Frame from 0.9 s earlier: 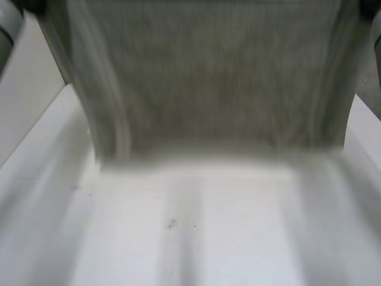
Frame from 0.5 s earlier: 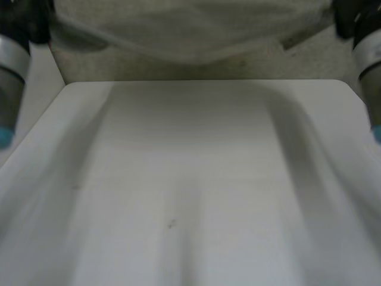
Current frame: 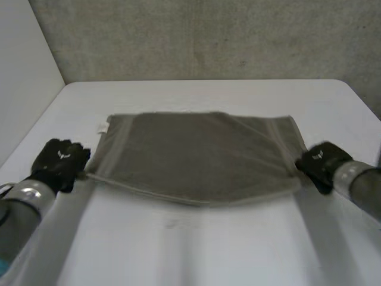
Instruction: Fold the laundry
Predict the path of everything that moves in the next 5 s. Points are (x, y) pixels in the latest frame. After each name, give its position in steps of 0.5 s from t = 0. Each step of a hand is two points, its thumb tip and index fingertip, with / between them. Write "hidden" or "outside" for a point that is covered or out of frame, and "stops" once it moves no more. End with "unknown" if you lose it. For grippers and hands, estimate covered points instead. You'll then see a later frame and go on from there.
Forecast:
grey towel: (198, 157) (215, 177) (216, 172) (217, 167) (218, 165) (230, 168) (271, 177) (231, 172) (223, 172) (221, 171) (211, 171)
left black robot hand: (83, 175)/(89, 154) (87, 157)/(98, 139) (87, 140)/(103, 109) (88, 123)/(109, 78) (102, 146)/(114, 87) (105, 163)/(115, 104) (106, 166)/(117, 107) (108, 169)/(119, 110) (121, 166)/(134, 105) (145, 144)/(159, 78) (166, 152)/(181, 92)
right black robot hand: (307, 176)/(297, 164) (324, 173)/(314, 162) (330, 159)/(320, 130) (335, 144)/(325, 99) (336, 196)/(320, 153) (335, 192)/(326, 167) outside (157, 185)/(147, 170) (236, 174)/(216, 129) (283, 194)/(277, 171) (264, 186)/(257, 152)

